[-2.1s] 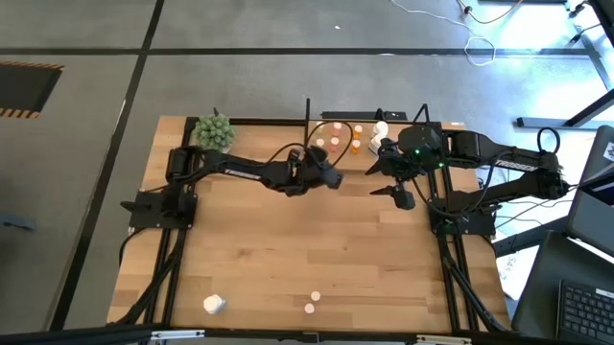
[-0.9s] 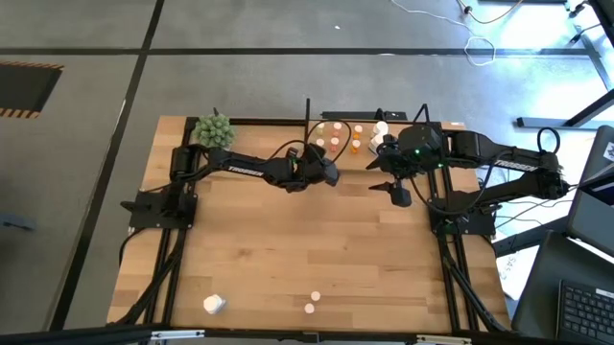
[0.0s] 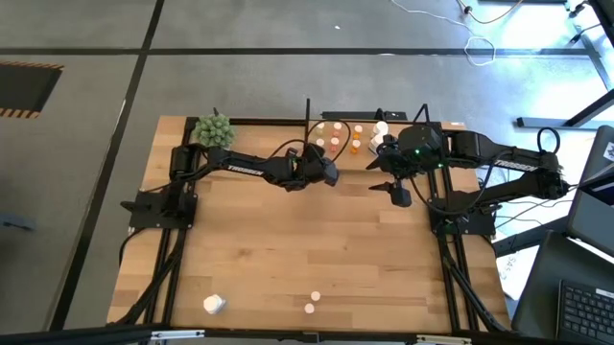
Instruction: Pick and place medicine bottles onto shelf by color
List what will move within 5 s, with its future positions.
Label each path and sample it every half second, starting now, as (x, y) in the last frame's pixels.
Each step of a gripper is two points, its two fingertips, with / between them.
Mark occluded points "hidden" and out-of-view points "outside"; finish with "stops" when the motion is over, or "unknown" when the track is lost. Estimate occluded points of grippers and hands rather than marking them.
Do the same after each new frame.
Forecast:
robot's left gripper: (319, 156)/(324, 159) (319, 156)/(324, 159) (319, 156)/(325, 159) (317, 156)/(326, 161) (317, 154)/(325, 159) (318, 152)/(327, 157) (318, 154)/(327, 159) (317, 154)/(325, 159) (317, 153)/(326, 158) (321, 155)/(329, 160) (325, 169)/(332, 176)

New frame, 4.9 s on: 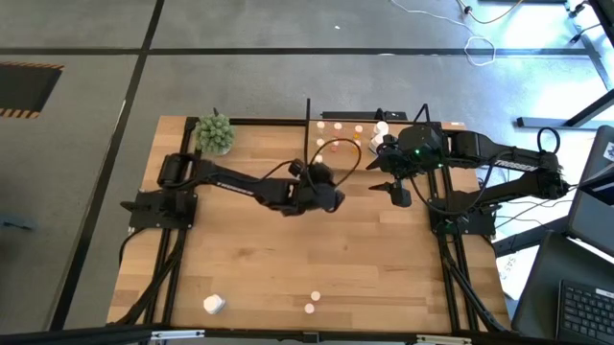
robot's left gripper: (327, 164)/(335, 171) (316, 177)/(324, 184) (318, 180)/(324, 188) (320, 173)/(326, 181) (321, 171)/(326, 178) (321, 169)/(326, 177) (321, 168)/(326, 175) (320, 165)/(325, 173) (325, 174)/(330, 183) (316, 185)/(321, 195) (293, 220)/(296, 231)

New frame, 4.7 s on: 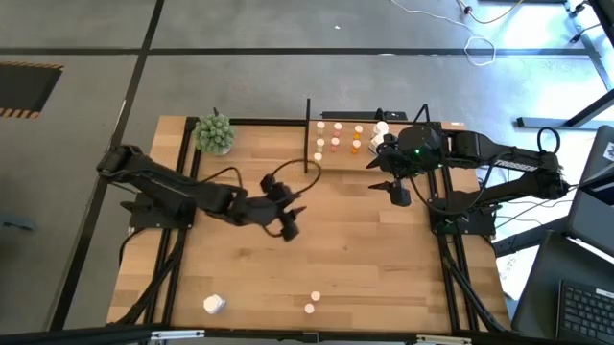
robot's left gripper: (303, 195)/(308, 205) (283, 241)/(284, 251) (271, 258)/(271, 269) (270, 265)/(270, 276) (270, 265)/(271, 276) (270, 264)/(271, 275) (270, 260)/(271, 270) (274, 250)/(276, 261) (275, 245)/(279, 254) (271, 250)/(274, 261) (271, 256)/(274, 266)
robot's right gripper: (368, 188)/(367, 168) (368, 187)/(366, 168) (367, 186)/(364, 167) (354, 179)/(353, 160) (360, 229)/(350, 209) (345, 257)/(332, 241) (336, 281)/(321, 268) (339, 284)/(324, 271) (350, 290)/(334, 279) (334, 294)/(320, 279) (325, 299)/(312, 285)

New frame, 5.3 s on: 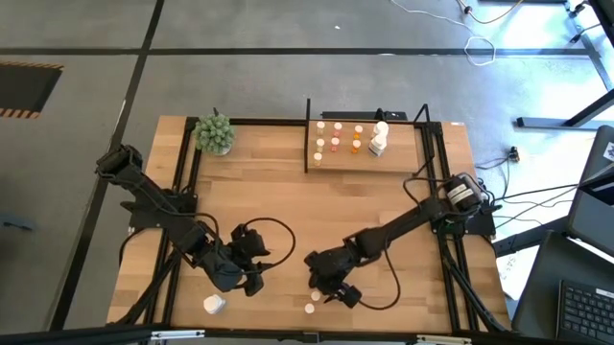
orange medicine bottle with white cap: (316, 296) (316, 296) (316, 296) (316, 296) (316, 296) (316, 296) (316, 296) (316, 296) (316, 295) (322, 272) (329, 242)
robot's right gripper: (324, 302)/(311, 288) (321, 304)/(308, 290) (320, 303)/(308, 291) (319, 304)/(308, 292) (317, 305)/(307, 293) (316, 303)/(309, 295) (316, 302)/(309, 294) (317, 301)/(311, 293) (317, 300)/(311, 293) (317, 298)/(312, 291) (328, 250)/(325, 242)

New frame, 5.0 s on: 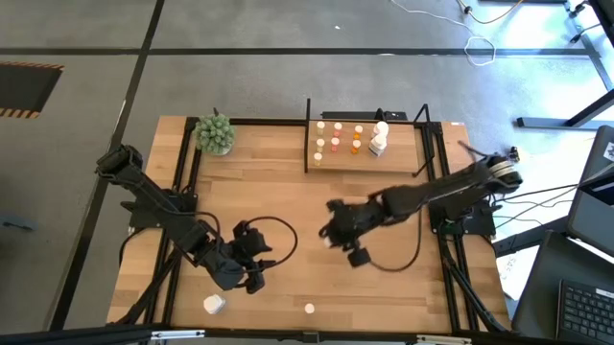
orange medicine bottle with white cap: (329, 242) (348, 191) (357, 166) (360, 160) stops
robot's left gripper: (273, 252)/(276, 263) (279, 240)/(282, 251) (285, 224)/(290, 233) (288, 211)/(293, 219) (288, 209)/(294, 217) (288, 209)/(294, 217) (289, 199)/(296, 207) stops
robot's right gripper: (328, 250)/(325, 242) (344, 197)/(344, 189) (352, 168)/(355, 162) (358, 161)/(362, 156) (356, 162)/(359, 157) (354, 164)/(357, 158) (352, 163)/(355, 158) (352, 163)/(356, 158) (355, 162)/(358, 157) stops

